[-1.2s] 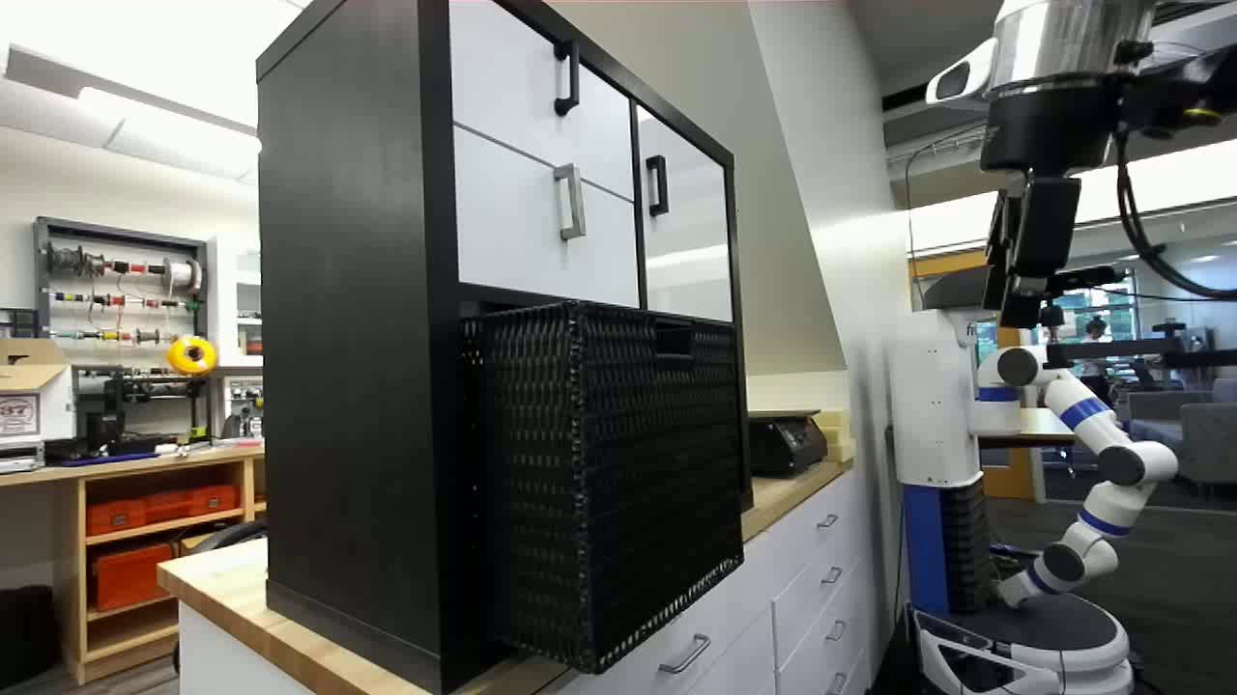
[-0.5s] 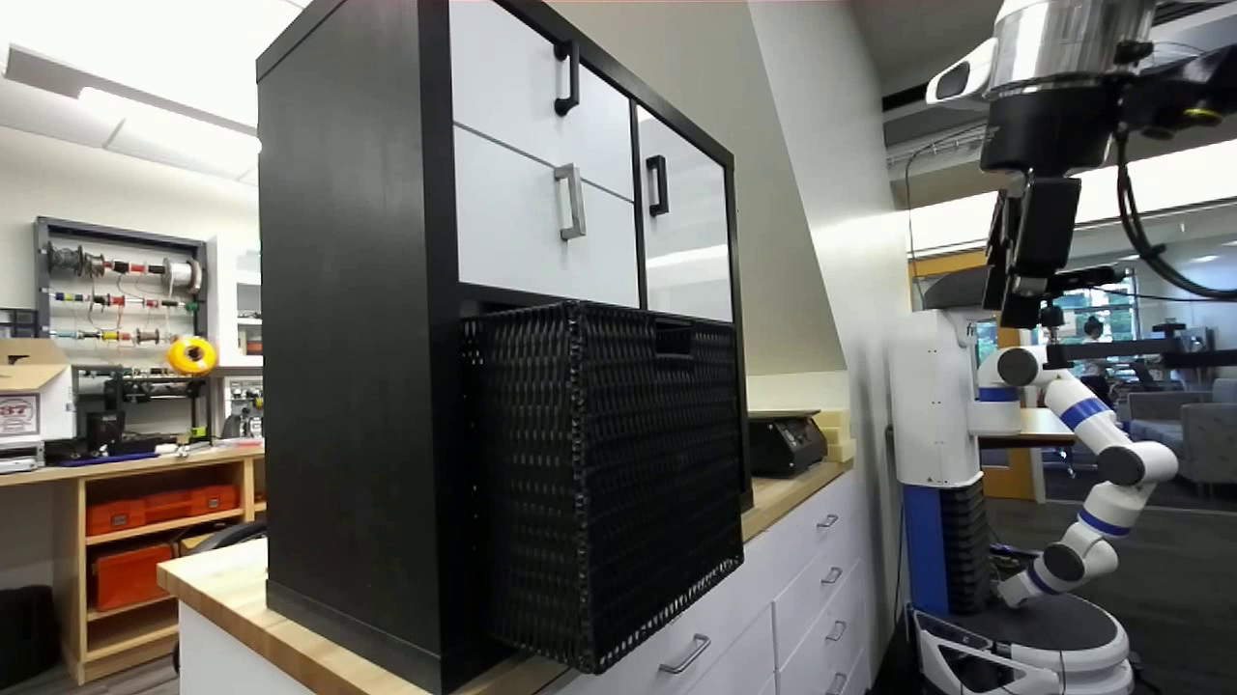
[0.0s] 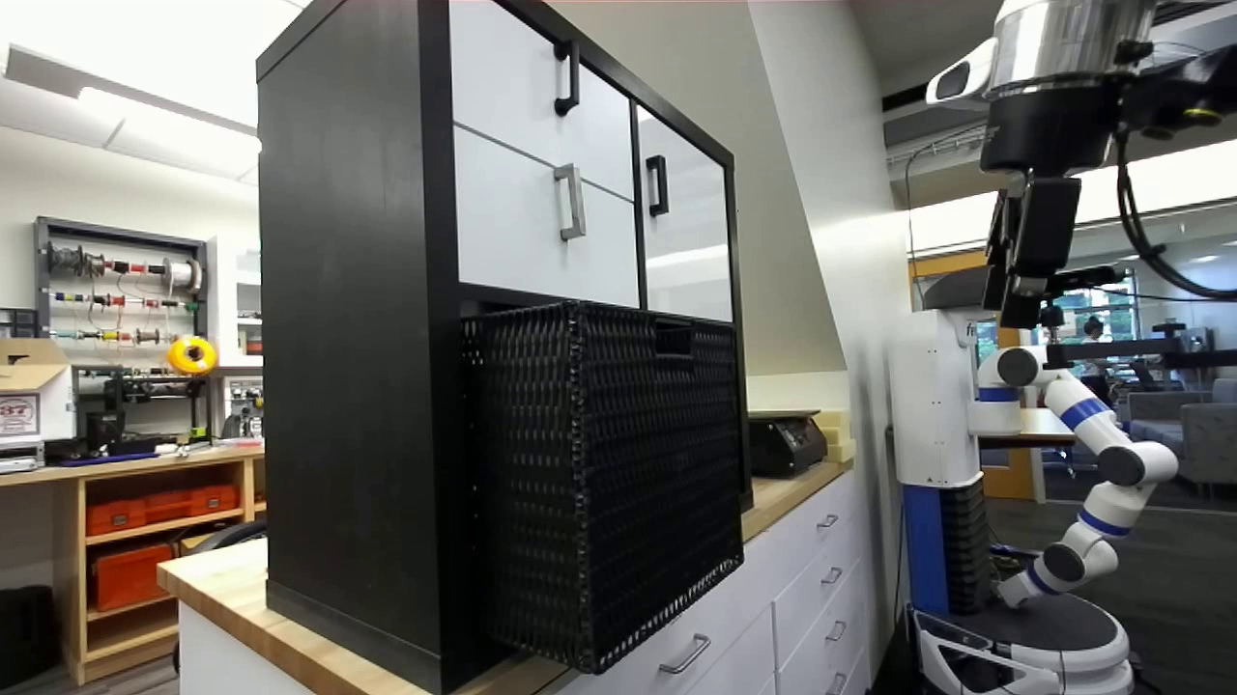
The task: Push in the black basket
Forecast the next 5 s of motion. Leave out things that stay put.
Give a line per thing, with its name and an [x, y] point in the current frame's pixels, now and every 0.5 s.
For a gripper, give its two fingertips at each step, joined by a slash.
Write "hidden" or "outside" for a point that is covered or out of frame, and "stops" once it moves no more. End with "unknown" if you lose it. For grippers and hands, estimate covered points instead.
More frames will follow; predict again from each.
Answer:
black woven basket: [591, 473] [591, 473] [591, 473] [591, 473] [591, 473] [587, 472] [567, 468] [551, 465] [544, 464] stops
gripper: [994, 308]/[1013, 325] [991, 317]/[1014, 336] [923, 383]/[925, 413] [833, 429]/[811, 459] [770, 431]/[737, 457] [717, 420]/[678, 445] [683, 419]/[642, 444] [658, 420]/[615, 445] [640, 420]/[598, 444] [642, 439]/[595, 460] [672, 428]/[619, 441]

